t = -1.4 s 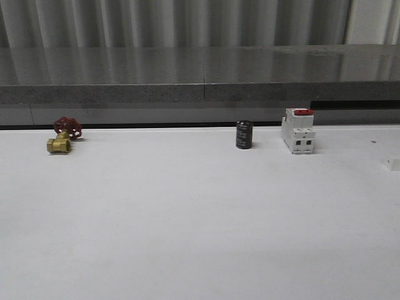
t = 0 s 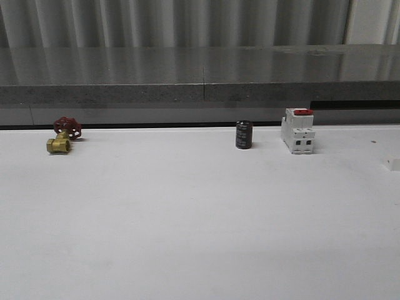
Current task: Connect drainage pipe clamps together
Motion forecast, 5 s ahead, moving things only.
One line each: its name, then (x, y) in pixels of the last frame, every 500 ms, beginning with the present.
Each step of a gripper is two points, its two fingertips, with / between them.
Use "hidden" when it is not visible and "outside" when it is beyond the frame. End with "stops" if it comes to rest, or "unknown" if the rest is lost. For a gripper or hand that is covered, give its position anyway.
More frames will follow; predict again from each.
white half-ring pipe clamp: hidden hidden hidden hidden hidden hidden hidden hidden (79, 144) (114, 168) (122, 177)
robot's left gripper: outside outside outside outside outside outside outside outside (69, 151)/(81, 150) (97, 175)/(109, 175) (97, 180)/(109, 179)

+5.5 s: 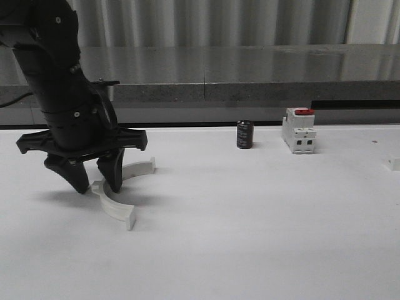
white half-ring pipe clamp: (394, 163) (394, 163) (394, 163) (394, 163) (394, 163) (394, 163) (394, 163) (394, 163) (394, 163) (394, 163) (357, 155)
robot's left gripper: (88, 190)/(116, 189) (82, 138)/(118, 138) outside outside outside outside stops

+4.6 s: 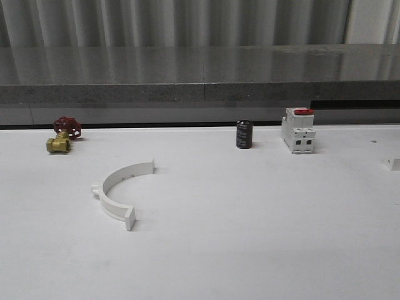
white half-ring pipe clamp: (394, 163) (347, 153) (300, 143) (241, 149) (198, 170) (182, 178) (172, 189) (168, 187) (167, 193) stops
robot's right gripper: outside outside outside (251, 154)/(266, 155) (212, 169)/(227, 170) (198, 173)/(212, 175) (190, 185)/(204, 188) (184, 184)/(199, 186) (185, 194)/(199, 196) (183, 193)/(197, 197) (175, 191)/(200, 196)

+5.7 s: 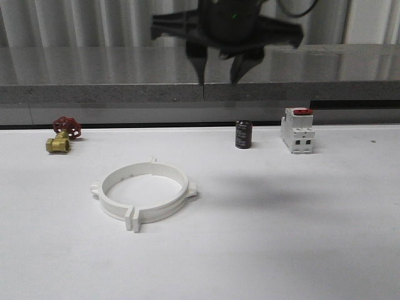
robot's right gripper: (210, 70)/(238, 71) outside outside outside outside outside outside outside stops

